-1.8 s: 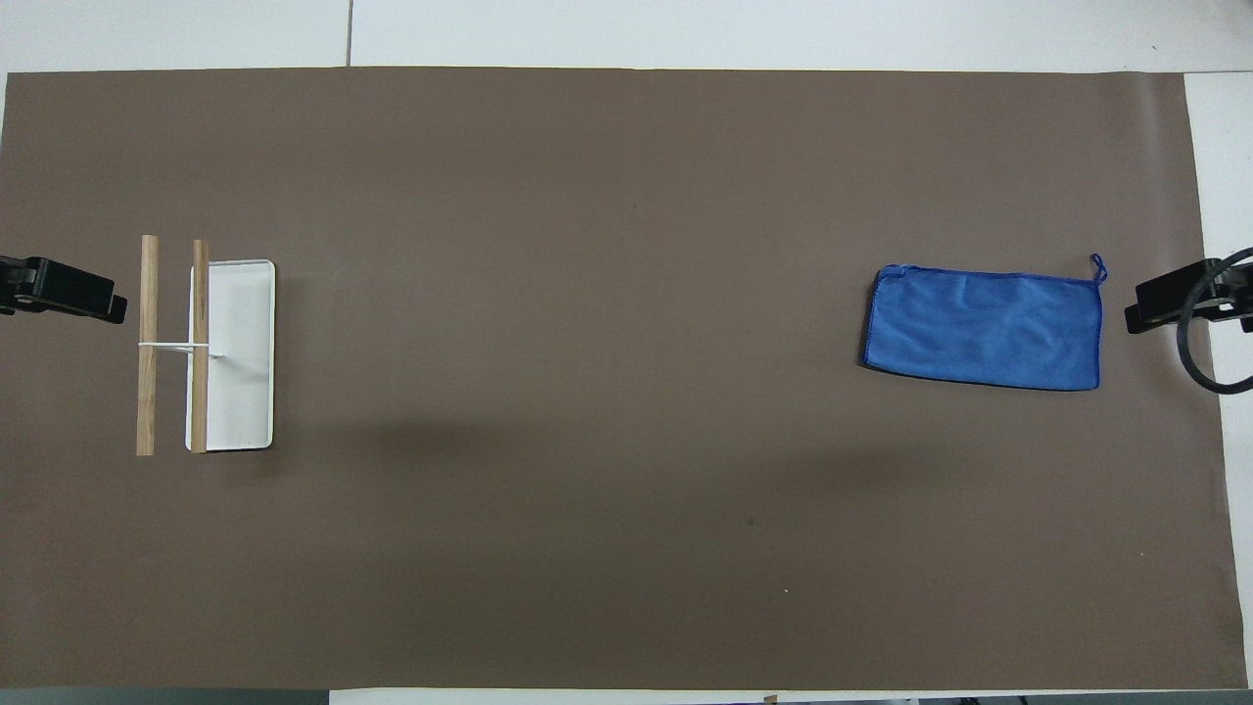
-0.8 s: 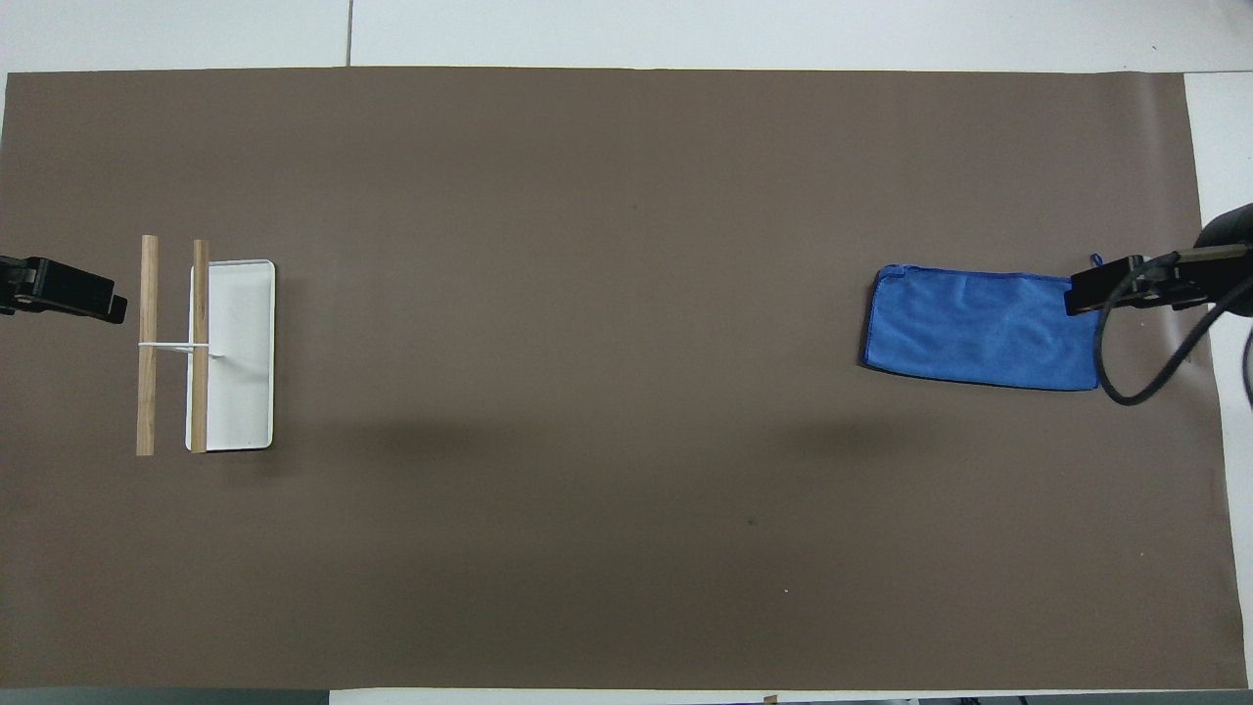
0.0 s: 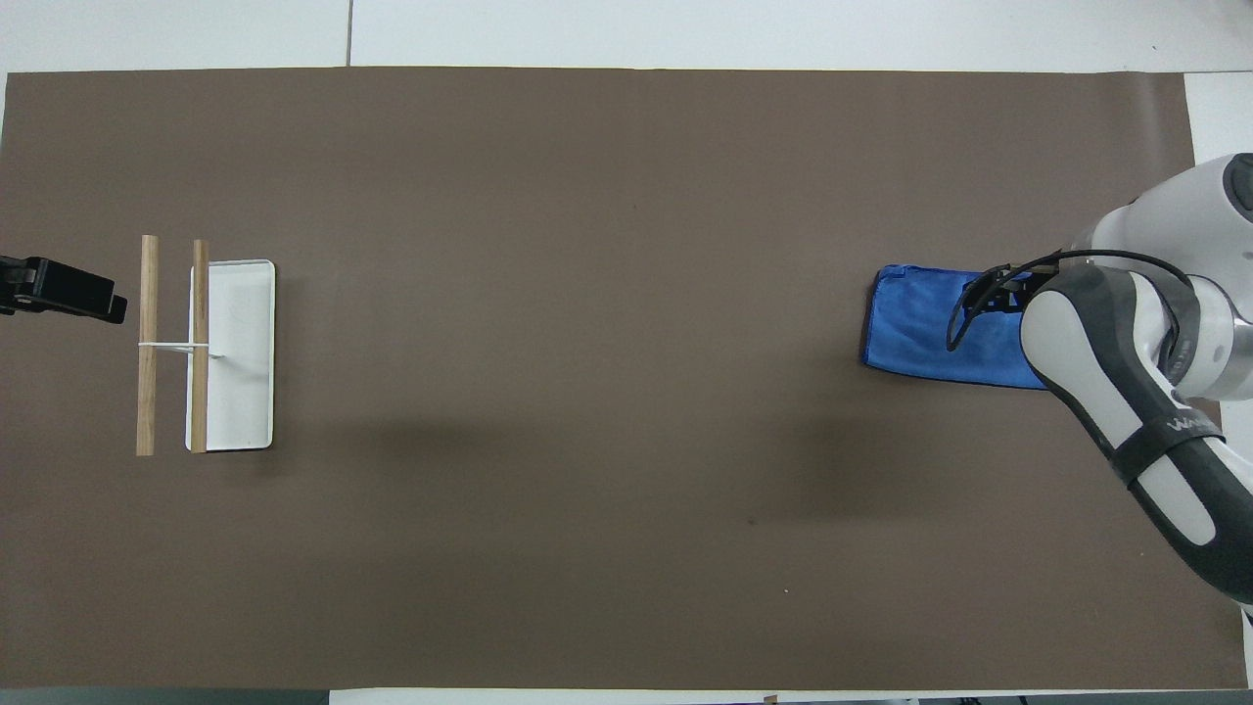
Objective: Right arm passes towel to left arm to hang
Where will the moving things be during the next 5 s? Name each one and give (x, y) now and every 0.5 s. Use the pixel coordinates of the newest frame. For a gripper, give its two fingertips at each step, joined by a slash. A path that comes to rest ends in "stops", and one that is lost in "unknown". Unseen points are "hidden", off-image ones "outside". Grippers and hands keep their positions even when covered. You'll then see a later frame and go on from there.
blue towel: (985, 327) (985, 327) (979, 325) (948, 317) (855, 314) (702, 332) (551, 350) (452, 356) (444, 359) stops
robot's left gripper: (114, 311)/(12, 303) (114, 311)/(12, 303) (114, 311)/(12, 303) (114, 311)/(12, 303) (114, 311)/(12, 303) (116, 309)/(12, 304) (275, 279)/(193, 313) (419, 289)/(363, 353) (416, 320)/(372, 395) (416, 336)/(402, 365) (407, 344)/(407, 346)
robot's right gripper: (1040, 318)/(968, 311) (1029, 335)/(963, 324) (993, 335)/(975, 332) (981, 317)/(979, 317) (894, 295)/(891, 294) (750, 328)/(747, 326) (581, 330)/(579, 328) (472, 338)/(471, 334) stops

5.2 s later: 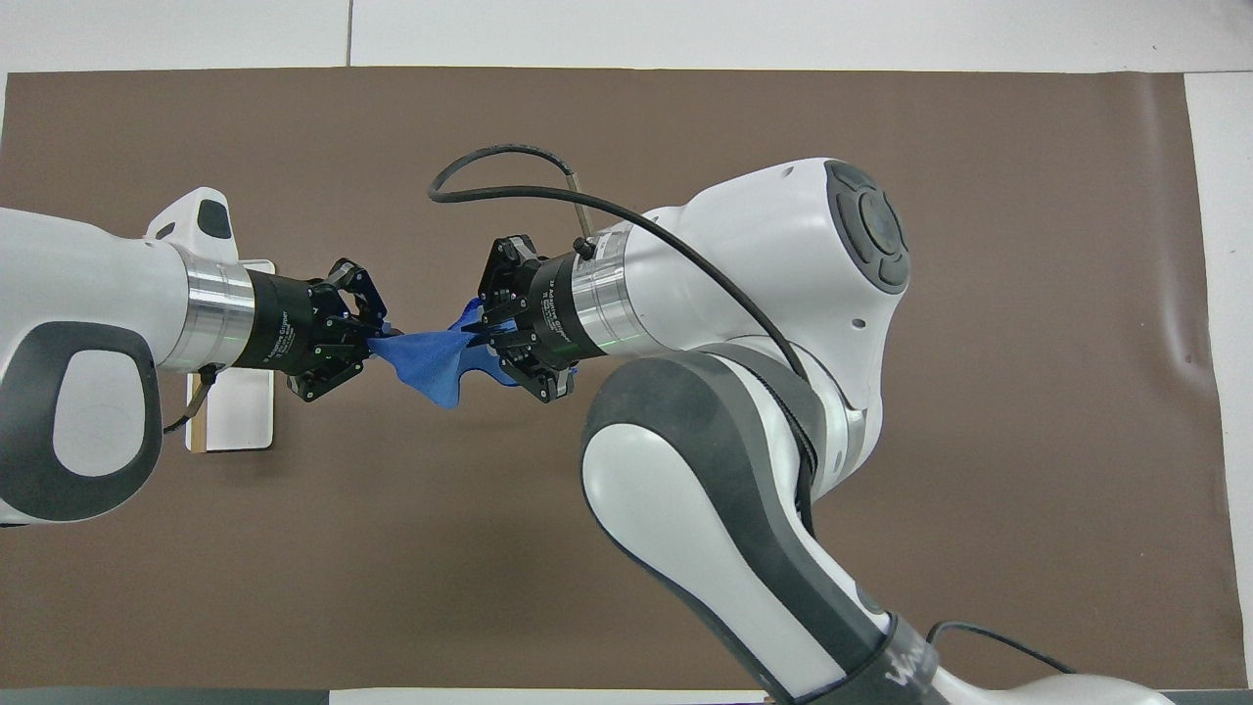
blue towel: (439, 356) (355, 351) (304, 320) (252, 304) (186, 309) (154, 314) (154, 318) (192, 318) stops
robot's left gripper: (402, 340)/(401, 342) (351, 305)/(351, 307) (253, 264)/(252, 266) (177, 261)/(176, 263) (68, 271)/(67, 273) outside outside (8, 296)/outside (7, 286)/outside (91, 239)/(15, 285) (129, 245)/(37, 274)
robot's right gripper: (473, 338)/(472, 334) (571, 362)/(523, 305) (853, 292)/(765, 261) (1154, 322)/(1046, 312) (1202, 344)/(1087, 347) (1239, 342)/(1124, 340) (1241, 343)/(1127, 343) outside/(1143, 344) outside/(1146, 341) outside/(1158, 340) outside/(1157, 341)

